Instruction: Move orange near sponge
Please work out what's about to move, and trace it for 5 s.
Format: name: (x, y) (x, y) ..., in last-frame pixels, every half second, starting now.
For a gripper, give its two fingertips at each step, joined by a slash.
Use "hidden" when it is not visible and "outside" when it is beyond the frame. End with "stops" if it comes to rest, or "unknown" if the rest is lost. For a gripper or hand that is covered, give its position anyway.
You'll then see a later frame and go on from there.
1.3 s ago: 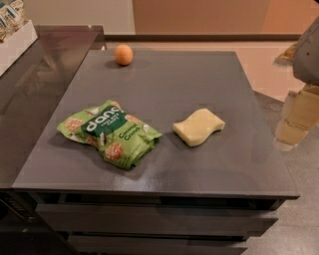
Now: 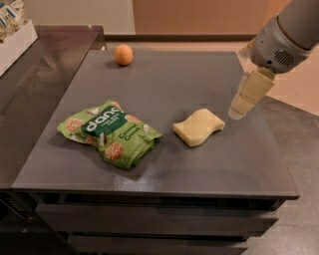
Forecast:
robot gripper: (234, 117)/(240, 53) (225, 103)/(237, 44) (209, 85)/(227, 36) (186, 77)/(208, 36) (163, 69)/(189, 36) (147, 68)/(172, 38) (133, 67)/(157, 40) (126, 65)/(149, 39) (120, 63)/(142, 40) (114, 62)/(135, 41) (110, 66)/(130, 44)

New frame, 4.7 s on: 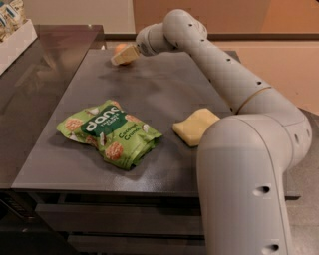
orange: (124, 55) (123, 55) (123, 54) (122, 55) (122, 55) (125, 55) (131, 52) (141, 54) (159, 65) (179, 82) (198, 98)
yellow sponge: (199, 127) (199, 127) (199, 127) (199, 127) (199, 127) (199, 127) (199, 127) (199, 127) (199, 127) (201, 130) (204, 133)
robot gripper: (113, 63)/(134, 42) (110, 66)/(129, 45) (109, 67)/(128, 46) (113, 64)/(125, 48) (116, 61)/(123, 50) (119, 61)/(126, 50) (125, 58)/(132, 48) (134, 61)/(141, 49) (154, 73)/(160, 59) (173, 89)/(179, 75) (193, 105)/(199, 90)

